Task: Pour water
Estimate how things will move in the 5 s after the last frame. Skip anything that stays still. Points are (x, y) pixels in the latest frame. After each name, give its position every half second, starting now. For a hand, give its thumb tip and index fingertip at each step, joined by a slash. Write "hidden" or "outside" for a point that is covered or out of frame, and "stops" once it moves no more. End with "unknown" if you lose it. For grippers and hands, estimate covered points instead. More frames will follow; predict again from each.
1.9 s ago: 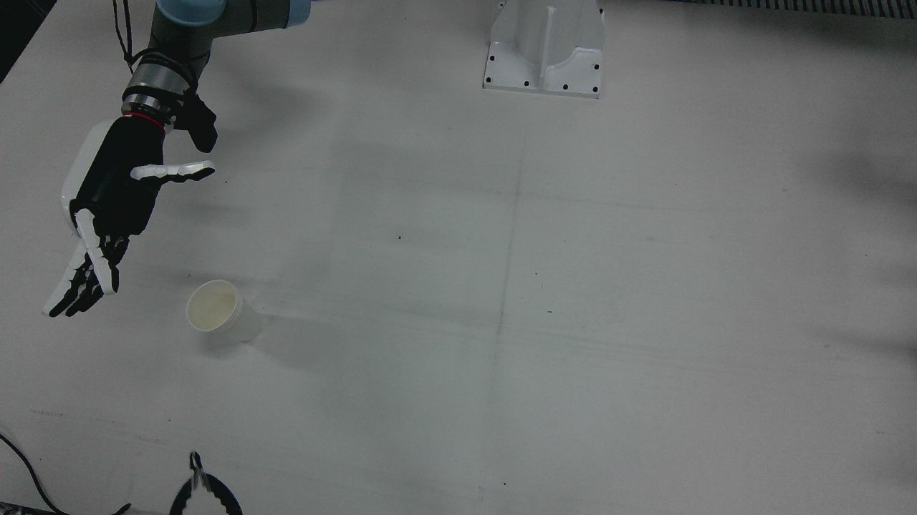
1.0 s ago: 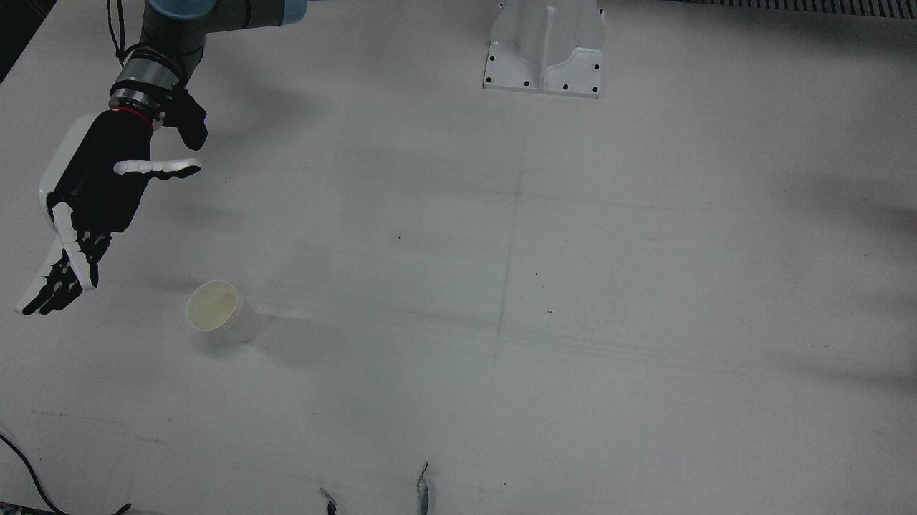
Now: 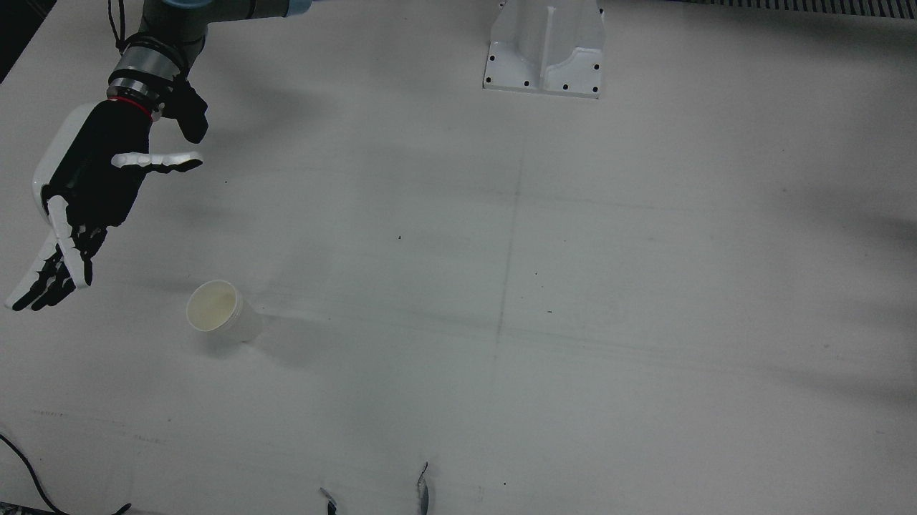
left robot hand: (202, 159)/(85, 285) (146, 146)/(54, 279) (89, 133)/(24, 273) (45, 123)/(0, 269) (43, 124)/(0, 271) (52, 126)/(0, 273) (70, 128)/(0, 274) (75, 119)/(0, 264) (76, 106)/(0, 249) (76, 96)/(0, 238) (77, 99)/(0, 240)

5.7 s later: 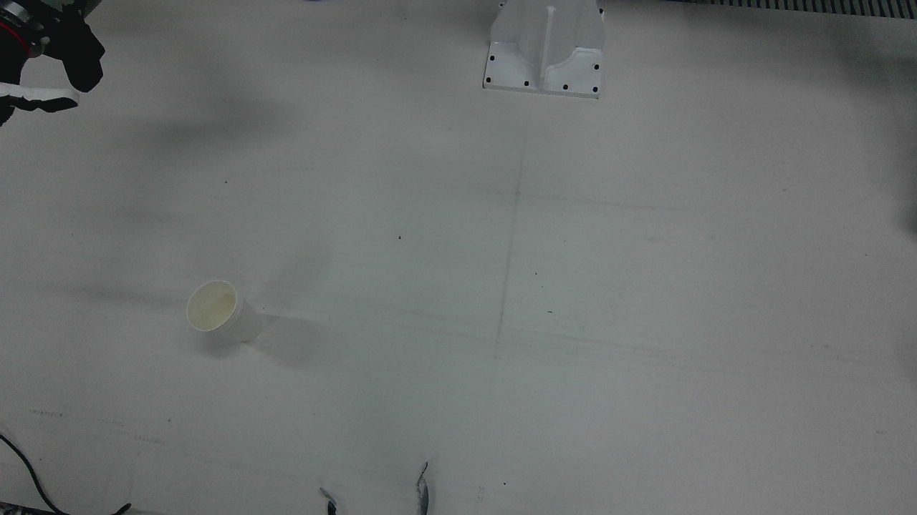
left robot hand: (77, 102)/(0, 243) (98, 142)/(0, 280) (117, 181)/(4, 314) (136, 211)/(30, 332) (155, 241)/(56, 349) (203, 251)/(121, 351) (229, 257)/(155, 355) (247, 263)/(179, 358) (255, 269)/(190, 361) (263, 271)/(202, 360) (269, 272)/(214, 356)

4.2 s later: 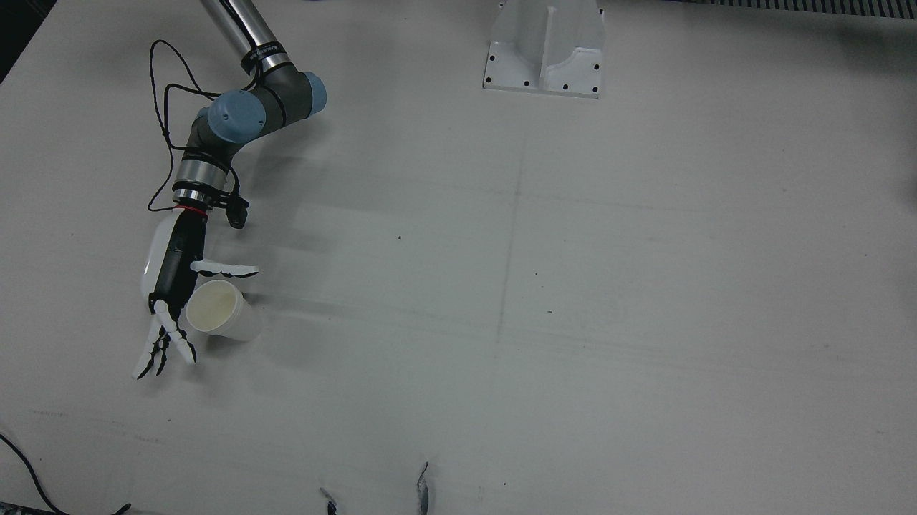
white paper cup: (223, 310) (223, 310) (223, 310) (225, 307) (226, 303) (224, 296) (217, 286) (211, 276) (185, 257) (128, 223) (69, 201)
beige cup: hidden hidden hidden hidden hidden hidden hidden hidden (841, 374) (654, 312) (550, 258)
left robot hand: (258, 270)/(193, 362) (265, 271)/(206, 359) (272, 272)/(218, 355) (274, 272)/(225, 344) (277, 273)/(232, 332) (275, 273)/(233, 322) (267, 271)/(224, 315) (259, 269)/(215, 308) (237, 255)/(190, 292) (191, 222)/(139, 262) (137, 204)/(80, 240)
right robot hand: outside outside outside outside outside outside outside outside (832, 335)/(839, 415) (632, 273)/(627, 337) (526, 218)/(514, 278)

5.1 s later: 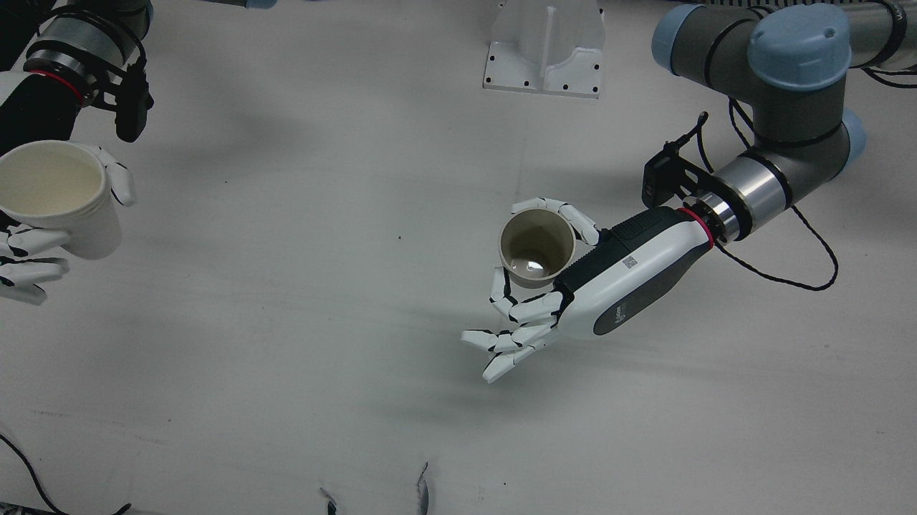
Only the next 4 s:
white paper cup: (59, 197) (110, 172) (160, 147) (258, 164) (365, 198) (292, 179) (198, 203) (93, 248) (27, 276)
beige cup: (537, 249) (489, 233) (441, 218) (426, 218) (427, 226) (445, 241) (575, 306) (757, 395) (871, 451)
left robot hand: (128, 202)/(69, 236) (177, 185)/(119, 213) (227, 168)/(169, 190) (304, 172)/(270, 209) (383, 183)/(378, 243) (325, 179)/(299, 224) (237, 208)/(198, 247) (136, 253)/(88, 289) (72, 282)/(19, 316)
right robot hand: (513, 209)/(500, 269) (479, 194)/(453, 251) (446, 179)/(406, 233) (433, 179)/(392, 235) (429, 185)/(394, 247) (442, 197)/(407, 258) (555, 262)/(541, 328) (717, 353)/(732, 426) (818, 411)/(853, 488)

